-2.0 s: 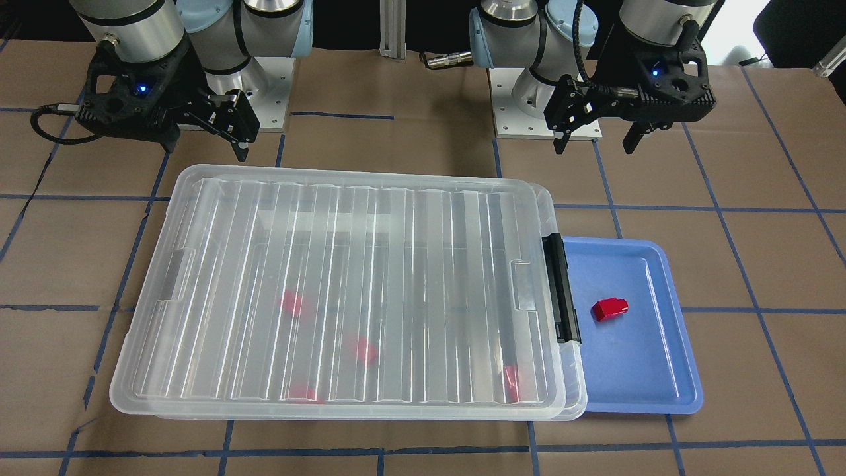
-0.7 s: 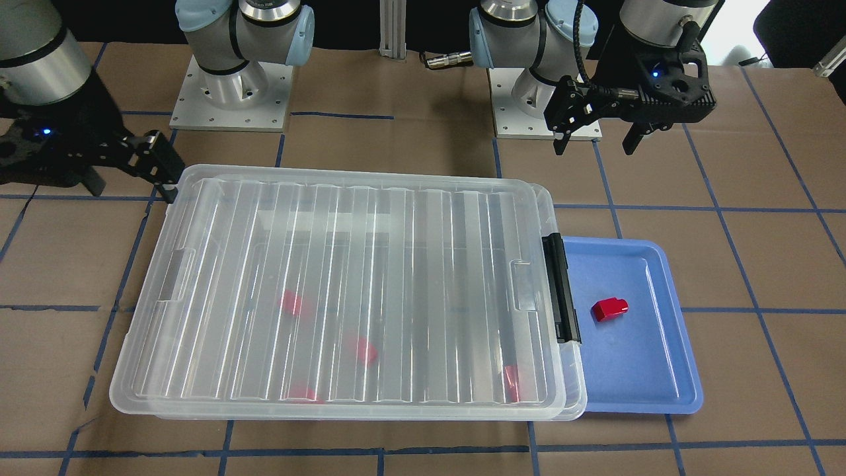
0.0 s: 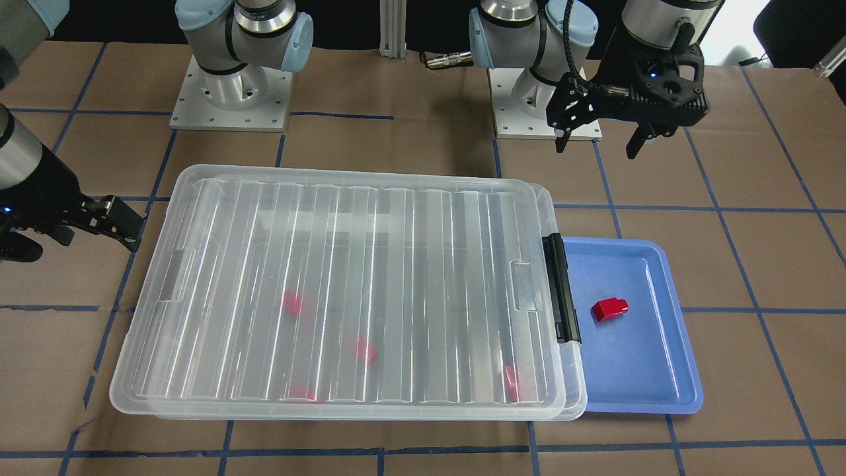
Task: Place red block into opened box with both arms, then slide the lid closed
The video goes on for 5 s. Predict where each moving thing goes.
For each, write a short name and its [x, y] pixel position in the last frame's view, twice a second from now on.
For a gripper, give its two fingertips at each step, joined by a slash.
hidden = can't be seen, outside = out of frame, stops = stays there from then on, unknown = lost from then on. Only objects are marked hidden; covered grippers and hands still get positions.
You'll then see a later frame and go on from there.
red block: [609, 309] [609, 309] [609, 309] [609, 309] [609, 309] [609, 309] [609, 309] [609, 309] [588, 287] [565, 263] [542, 239]
clear ribbed plastic lid: [350, 290] [350, 290] [350, 290] [350, 290] [337, 289] [317, 288] [285, 287] [252, 286] [241, 285] [231, 284] [222, 283]
robot's left gripper: [626, 155]/[561, 149] [643, 171]/[581, 150] [644, 197]/[599, 157] [646, 228]/[624, 181] [657, 261]/[638, 217] [647, 301]/[628, 258] [623, 321]/[608, 279] [617, 323]/[604, 290] [619, 316]/[613, 299] [623, 285]/[616, 267] [558, 250]/[556, 232]
robot's right gripper: [136, 245]/[73, 239] [155, 261]/[97, 254] [168, 261]/[111, 255] [167, 263]/[109, 261] [156, 267]/[95, 266] [136, 267]/[75, 265] [107, 267]/[44, 266] [72, 266]/[8, 265] [43, 262]/outside [23, 256]/outside [34, 226]/outside

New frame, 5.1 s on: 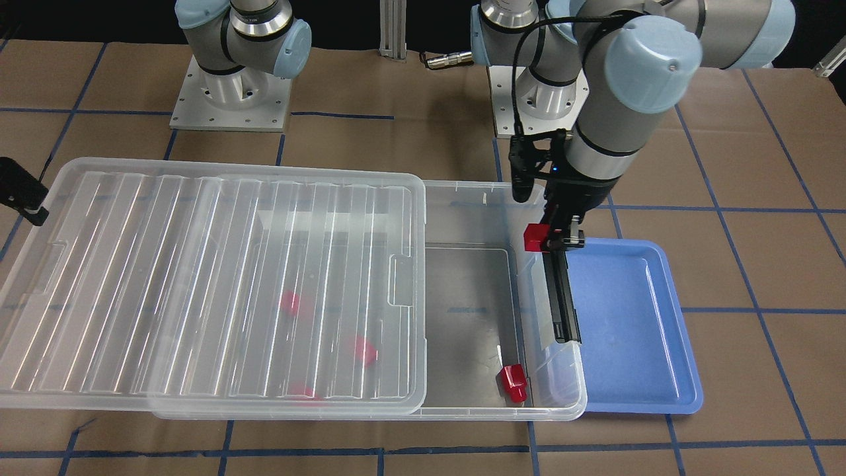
red block: [539, 237] [512, 261] [485, 285] [467, 301] stops
clear ribbed plastic lid: [221, 283] [221, 283] [221, 283] [221, 283] [221, 283] [221, 283] [221, 283] [221, 283] [221, 283] [227, 283] [252, 285]
robot's left gripper: [548, 249]/[546, 230] [495, 275]/[494, 257] [471, 308]/[471, 291] [472, 312]/[473, 276] [489, 276]/[489, 228] [539, 218]/[520, 169] [588, 183]/[534, 151] [610, 178]/[542, 174] [608, 174]/[541, 176] stops
robot's right gripper: [42, 221]/outside [162, 193]/[88, 184] [228, 178]/[155, 174] [238, 175]/[167, 172] [224, 179]/[153, 175] [119, 202]/[48, 197] outside outside outside [29, 247]/outside [60, 248]/[4, 242]

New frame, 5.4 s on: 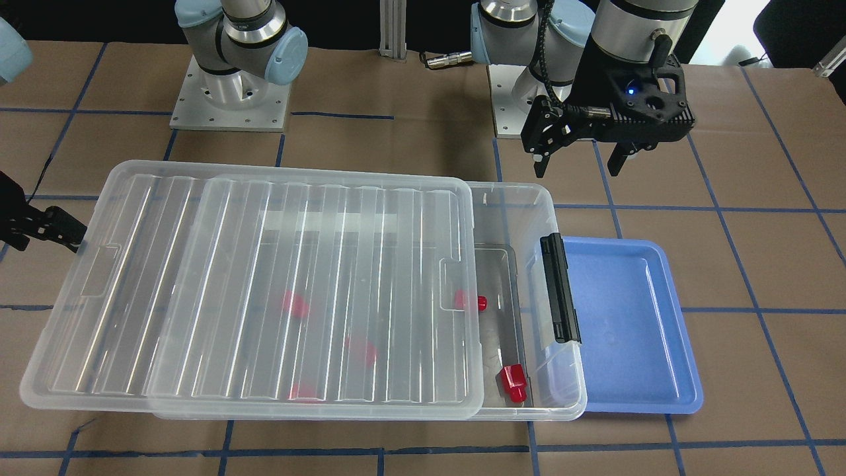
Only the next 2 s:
clear ribbed plastic lid: [272, 286] [305, 287] [337, 289] [360, 290] [360, 290]
robot's right gripper: [82, 250]/[27, 245] [117, 256]/[63, 250] [152, 258]/[97, 253] [151, 256]/[93, 250] [139, 220]/[74, 214]

